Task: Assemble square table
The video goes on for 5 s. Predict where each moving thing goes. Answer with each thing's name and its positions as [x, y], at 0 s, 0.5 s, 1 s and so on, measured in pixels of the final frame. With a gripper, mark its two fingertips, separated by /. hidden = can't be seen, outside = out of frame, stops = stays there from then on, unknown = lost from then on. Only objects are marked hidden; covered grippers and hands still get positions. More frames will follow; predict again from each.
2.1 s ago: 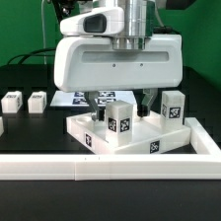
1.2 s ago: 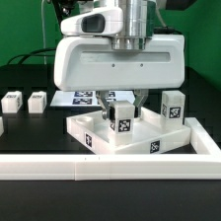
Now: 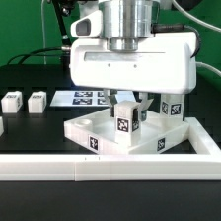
white square tabletop: [127, 131] [129, 131] [133, 130] stops
white table leg: [128, 123] [126, 123] [119, 123] stops
white table leg: [172, 108] [173, 109] [176, 113] stops
gripper: [119, 117]/[135, 120] [122, 116]/[132, 120] [117, 116]/[122, 120] [121, 111]/[141, 118] [104, 99]/[137, 102] [101, 99]/[134, 101] [72, 98]/[112, 98] [69, 99]/[110, 98] [67, 102]/[105, 99] [67, 108]/[104, 106] [68, 121]/[103, 118]

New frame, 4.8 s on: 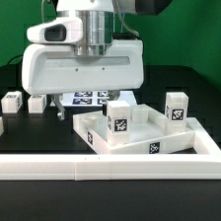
white square tabletop: [133, 130] [133, 130] [133, 130] [130, 130] [128, 130] [127, 131] [126, 131] [118, 127] [108, 123] [96, 121] [87, 120]
white table leg: [118, 123] [118, 123] [118, 123] [116, 123] [114, 123] [112, 124] [111, 124] [111, 122] [111, 119] [112, 115] [114, 112]
white table leg: [176, 113] [176, 113] [176, 113] [174, 113] [172, 114] [171, 114] [169, 114] [162, 110] [151, 105] [136, 99] [122, 95]
gripper: [67, 119]/[103, 115] [67, 121]/[103, 118] [77, 132]/[110, 124] [65, 136]/[99, 128] [75, 134]/[87, 131] [80, 133]/[83, 132] [80, 133]/[83, 132] [77, 133]/[80, 132] [71, 133]/[74, 132] [74, 132]/[75, 131] [75, 133]/[75, 131]

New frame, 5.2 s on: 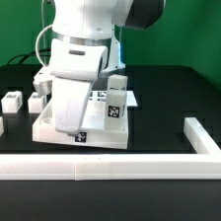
white square tabletop: [83, 119] [95, 117] [76, 118] [69, 118] [58, 118] [53, 118] [50, 121] [51, 126] [58, 131] [65, 136] [62, 136]
white table leg: [115, 110] [133, 106] hidden hidden hidden hidden hidden hidden hidden [99, 108] [96, 108]
white table leg: [116, 93] hidden hidden hidden [60, 81] [46, 79] [40, 82] [38, 90] [38, 98] [38, 106] [36, 106]
gripper: [72, 133]/[72, 131] [92, 132]/[92, 130] [93, 134]/[91, 132] [88, 134]/[85, 132] [100, 133]/[97, 131] [93, 133]/[90, 131] [102, 133]/[99, 132] [101, 135]/[98, 134] [92, 138]/[89, 138] [113, 137]/[110, 136] [111, 137]/[107, 137]

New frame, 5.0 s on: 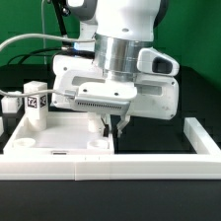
white square tabletop: [62, 136] [64, 136] [81, 136] [100, 135] [121, 133] [138, 132] [138, 134] stops
white table leg: [96, 108] [98, 108] [114, 107] [131, 107] [149, 106] [164, 105] [162, 105] [160, 105] stops
white table leg: [36, 106] [38, 105] [55, 105] [72, 104] [91, 101] [106, 100] [104, 102] [102, 105] stops
gripper: [111, 137]/[107, 137] [113, 137]/[110, 137] [130, 136]/[127, 136] [148, 135]/[145, 135] [177, 134]/[174, 134] [184, 134]/[181, 133] [183, 136]/[166, 132] [188, 123]/[152, 112] [174, 101]/[136, 89] [140, 84]/[103, 71] [130, 88]/[96, 74]

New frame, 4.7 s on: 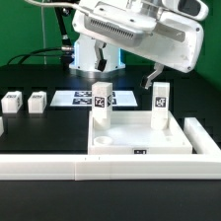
gripper: [140, 85]/[103, 72] [113, 86]/[85, 71] [98, 83]/[80, 69] [94, 83]/[86, 70] [66, 75]/[75, 67] [56, 74]/[75, 68] [46, 74]/[75, 72] [25, 77]/[59, 78] [26, 78]/[60, 78] [26, 84]/[58, 83] [27, 85]/[58, 83]

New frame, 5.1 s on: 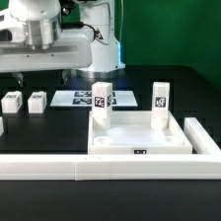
gripper: [27, 86]/[58, 83] [30, 88]/[60, 84] [24, 86]/[54, 86] [23, 87]/[54, 86] [21, 88]/[51, 87] [23, 91]/[53, 89] [26, 93]/[55, 91] [27, 93]/[56, 91] [21, 95]/[50, 94] [23, 96]/[52, 95] [24, 96]/[54, 96]

